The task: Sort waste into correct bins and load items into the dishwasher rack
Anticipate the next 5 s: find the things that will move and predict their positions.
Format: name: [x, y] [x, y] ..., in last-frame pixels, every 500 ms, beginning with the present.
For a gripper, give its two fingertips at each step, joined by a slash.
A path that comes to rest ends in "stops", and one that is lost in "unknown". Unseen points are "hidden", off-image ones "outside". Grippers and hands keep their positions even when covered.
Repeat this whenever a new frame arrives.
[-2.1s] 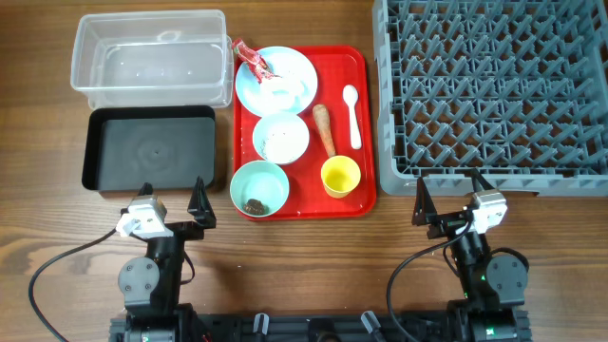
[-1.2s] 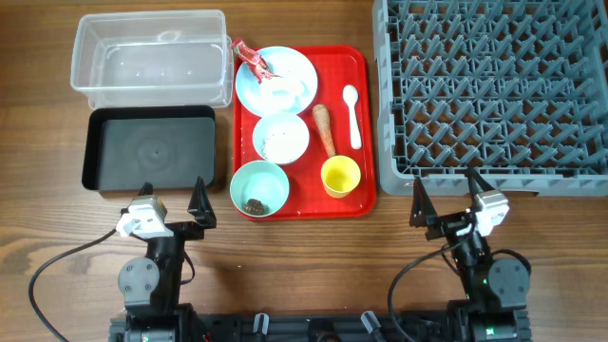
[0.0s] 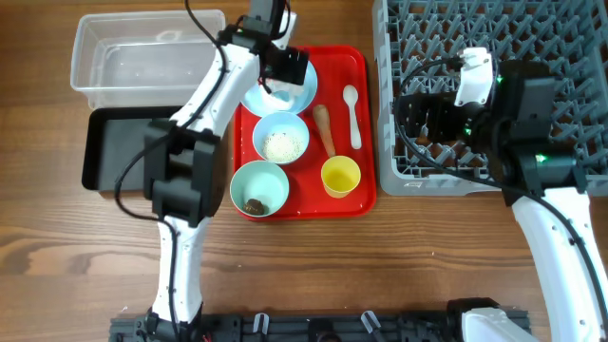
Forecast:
crumpled white napkin: [284, 85] hidden hidden [170, 57] stops
crumpled white napkin: [275, 98] [273, 100] hidden [161, 92] stops
light blue bowl: [280, 138] [280, 138] [280, 138] [280, 138] [280, 138] [280, 138] [280, 138] [267, 137] [201, 134] [160, 135] [155, 124]
white rice: [281, 146] [281, 146] [281, 146] [281, 146] [281, 146] [281, 146] [281, 146] [267, 146] [198, 143] [154, 148] [147, 155]
robot's left gripper: [266, 61]/[304, 70] [279, 81]/[280, 81] outside [144, 34]/[188, 28] [251, 83]/[298, 91] [281, 118]/[309, 122] [296, 142]/[311, 146] [302, 149]/[302, 149] [255, 103]/[255, 103] [171, 120]/[171, 120] [140, 107]/[140, 107]
robot's right gripper: [398, 101]/[443, 97] [395, 106]/[438, 103] [396, 106]/[438, 103] [395, 110]/[438, 107] [394, 109]/[438, 107] [394, 113]/[438, 110] [394, 109]/[438, 106] stops

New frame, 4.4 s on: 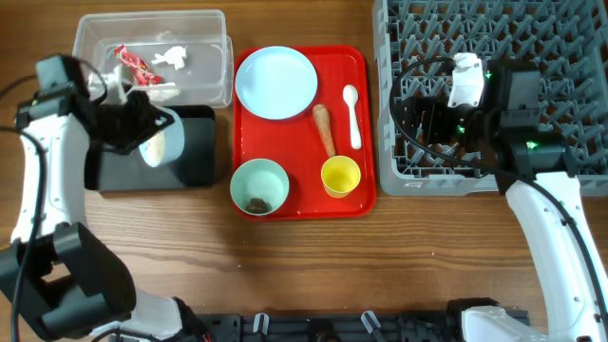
light blue bowl: [161, 137] [156, 126] [151, 116] [269, 108] [281, 136] [282, 138] [282, 139] [282, 139] [282, 139] hidden hidden
white rice: [155, 147] [148, 153] [142, 160] stops
mint green bowl: [259, 187] [259, 187] [259, 187] [259, 187] [259, 188] [259, 188] [225, 161] [237, 162] [263, 173] [266, 180] [268, 188]
brown food scrap: [257, 205] [257, 205] [257, 205] [257, 205] [257, 207] hidden hidden hidden hidden hidden [161, 161]
robot's left gripper: [175, 118]/[176, 118] [142, 112]/[142, 111] [137, 102]/[137, 102] [286, 99]/[286, 99] [284, 144]/[311, 154] [275, 193]/[295, 196] [280, 168]/[280, 168] [167, 117]/[167, 117] [280, 167]/[280, 167] [289, 186]/[309, 191] [317, 166]/[339, 171]

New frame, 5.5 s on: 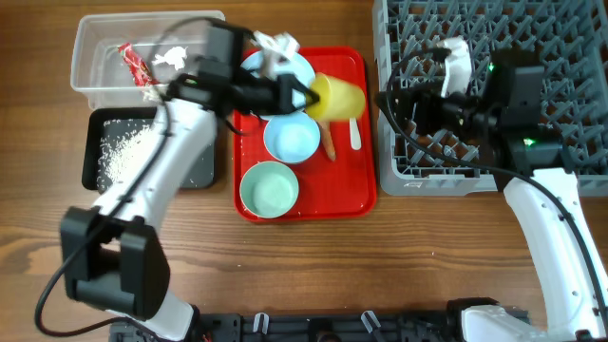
light blue bowl: [292, 137] [292, 137] [292, 137] [292, 137] [291, 137] [291, 136] [290, 136] [288, 137] [279, 136] [347, 67] hidden
yellow cup: [336, 98] [320, 89] [370, 69] [427, 129] hidden hidden hidden hidden hidden [447, 160] [447, 160]
robot's left gripper: [319, 99]/[319, 99] [310, 92]/[311, 92] [312, 95]/[313, 93] [265, 111]/[285, 104] [259, 112]/[281, 106] [260, 116]/[284, 111] [166, 119]/[190, 100] [165, 123]/[190, 102] [161, 127]/[195, 99] stops
robot's right gripper: [373, 95]/[409, 84] [322, 107]/[327, 85] [375, 84]/[382, 71] [452, 130]/[484, 139] [429, 143]/[473, 155] [364, 78]/[401, 76] [304, 133]/[318, 135] [297, 131]/[318, 134] [305, 137]/[305, 137] [366, 70]/[366, 71] outside

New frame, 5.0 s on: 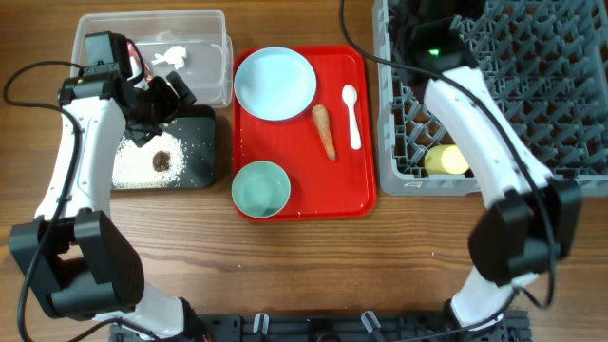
mint green bowl: [260, 189] [260, 189] [260, 189] [260, 189] [260, 189] [295, 153] [354, 93] [426, 62] [445, 62] [422, 76] [409, 97]
robot's right gripper: outside outside outside [403, 7]/[410, 2] [316, 58]/[356, 33] [276, 183]/[301, 185] [307, 177]/[307, 177] [491, 16]/[491, 16] [449, 48]/[450, 48] [405, 57]/[413, 46] [376, 46]/[399, 28]

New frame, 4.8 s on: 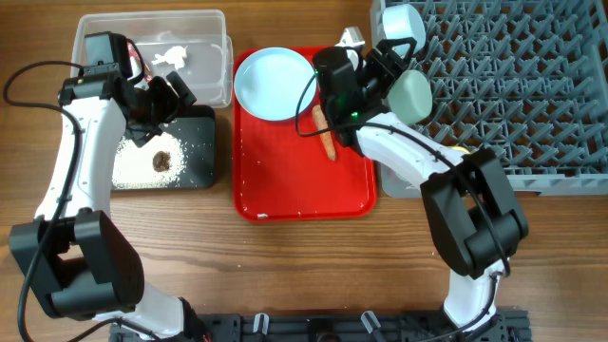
light blue plate: [275, 84] [275, 84] [275, 84] [275, 84] [272, 88] [279, 78] [377, 36] [485, 28] hidden hidden hidden
carrot: [324, 131] [324, 131] [324, 131] [324, 131] [321, 136] [323, 141] [333, 141] stops
robot's left gripper: [161, 127]/[195, 99] [161, 127]/[195, 99] [161, 127]/[195, 99] [161, 127]/[195, 99] [161, 127]/[195, 99] [161, 127]/[195, 99] [161, 127]/[195, 99] [161, 127]/[195, 99] [161, 127]/[195, 99] [161, 127]/[195, 99] [177, 123]/[208, 99]
robot's right gripper: [398, 61]/[412, 41] [327, 52]/[372, 33] [294, 56]/[339, 51] [298, 80]/[323, 86] [310, 93]/[316, 96] [317, 101]/[317, 101] outside [516, 4]/[516, 4] [448, 32]/[491, 10] [343, 53]/[390, 35] [397, 43]/[446, 41]

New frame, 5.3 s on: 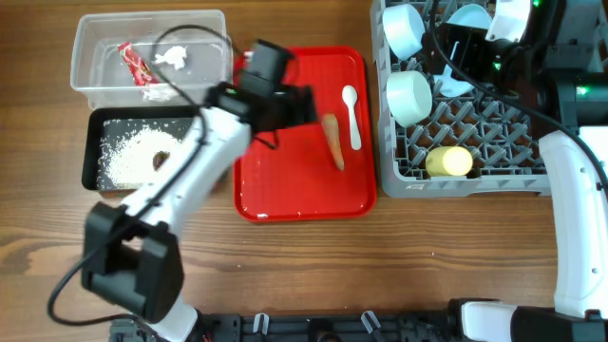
carrot: [333, 141] [333, 141] [320, 145] [253, 146] [174, 150] [178, 161] [176, 164] [173, 164] hidden hidden hidden
robot's left gripper: [272, 114]/[313, 106] [318, 128]/[352, 136] [322, 133]/[325, 133] [246, 118]/[250, 118] [166, 159]/[169, 155] [158, 168]/[173, 138] [177, 126]/[216, 109] [219, 124]/[259, 113] stops
robot's right gripper: [423, 41]/[472, 46] [421, 50]/[470, 56] [421, 52]/[469, 58] [402, 56]/[449, 60] [353, 79]/[396, 81] [343, 83]/[386, 82] [342, 75]/[385, 74] [329, 80]/[362, 80] [334, 88]/[365, 86] [334, 88]/[362, 86] [337, 96]/[356, 94]

